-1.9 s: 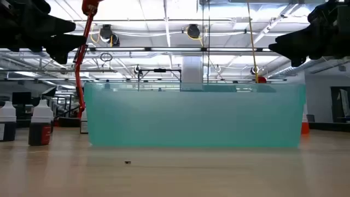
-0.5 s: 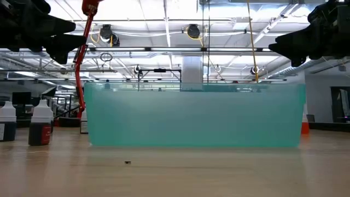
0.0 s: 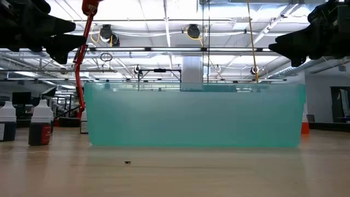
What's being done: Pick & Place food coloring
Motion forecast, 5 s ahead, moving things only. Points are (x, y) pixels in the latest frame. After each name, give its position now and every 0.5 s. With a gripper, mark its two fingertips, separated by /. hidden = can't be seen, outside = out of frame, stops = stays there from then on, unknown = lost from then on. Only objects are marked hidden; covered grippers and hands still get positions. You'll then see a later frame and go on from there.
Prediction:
robot's right gripper: (275, 49)/(271, 54) (275, 49)/(271, 54) (275, 49)/(271, 54) (275, 49)/(271, 54) (275, 49)/(271, 54) (275, 49)/(271, 54) (275, 49)/(271, 54) (275, 49)/(271, 54) (275, 47)/(271, 53) (270, 44)/(269, 53) (274, 26)/(277, 33)

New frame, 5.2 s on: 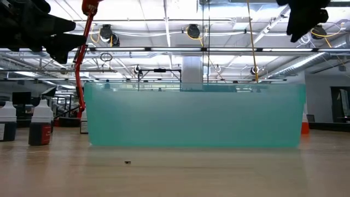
orange food coloring bottle: hidden hidden hidden hidden hidden hidden hidden hidden (271, 83) hidden (186, 63)
robot's right gripper: (286, 34)/(290, 39) (305, 79)/(313, 76) (301, 105)/(310, 103) (295, 116)/(305, 115) (292, 118)/(302, 116) (294, 118)/(300, 116) (295, 116)/(297, 116) (290, 108)/(292, 108) (245, 46)/(246, 48) outside (175, 44)/(176, 46)

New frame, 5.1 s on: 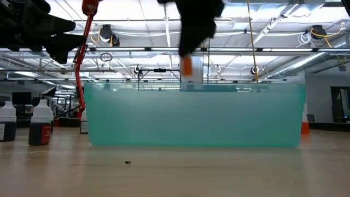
orange food coloring bottle: (186, 63) (202, 116) (201, 126) stops
robot's right gripper: (182, 55)/(183, 56) (196, 111)/(197, 111) (195, 110)/(198, 110) (231, 50)/(234, 55) (296, 73)/(302, 73) (299, 107)/(306, 106) (296, 114)/(303, 113) (297, 117)/(304, 116) (298, 121)/(304, 120) (300, 121)/(302, 120) (279, 104)/(281, 104)

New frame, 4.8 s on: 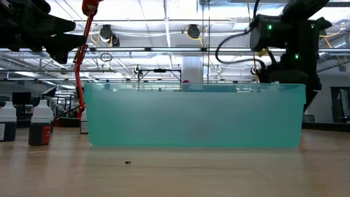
red-orange food coloring bottle: hidden (238, 49) (208, 47) (216, 102) (218, 125) stops
robot's right gripper: (294, 117)/(296, 117) (236, 49)/(237, 51) (207, 43)/(208, 45) (224, 111)/(224, 110) (226, 122)/(226, 120) (222, 83)/(224, 86) (266, 69)/(267, 70) (274, 102)/(274, 101) (271, 106)/(272, 105) (267, 106)/(268, 105) (269, 116)/(270, 114)

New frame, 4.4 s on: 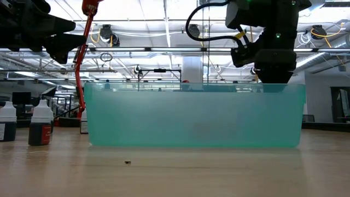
yellow food coloring bottle: hidden hidden hidden hidden hidden (203, 6) (214, 53) (228, 118) (226, 127) stops
robot's right gripper: (268, 106)/(269, 105) (269, 113)/(270, 112) (266, 119)/(268, 117) (266, 119)/(267, 117) (269, 116)/(270, 116) (226, 27)/(227, 29) (213, 50)/(212, 51) (227, 111)/(226, 110) (226, 117)/(223, 116) (223, 60)/(222, 65) (240, 47)/(243, 48)

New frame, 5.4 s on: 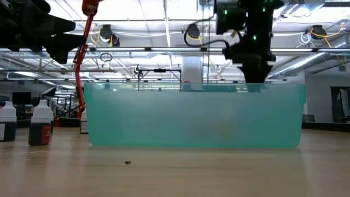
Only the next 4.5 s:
orange food coloring bottle: hidden hidden hidden hidden hidden hidden (246, 62) (247, 98) (249, 118) (249, 122)
robot's right gripper: (252, 89)/(258, 86) (248, 109)/(254, 107) (248, 116)/(254, 114) (250, 117)/(254, 116) (251, 115)/(252, 115) (242, 89)/(243, 89) (241, 42)/(241, 44) (248, 87)/(247, 88) (247, 107)/(246, 107) (247, 109)/(245, 109)

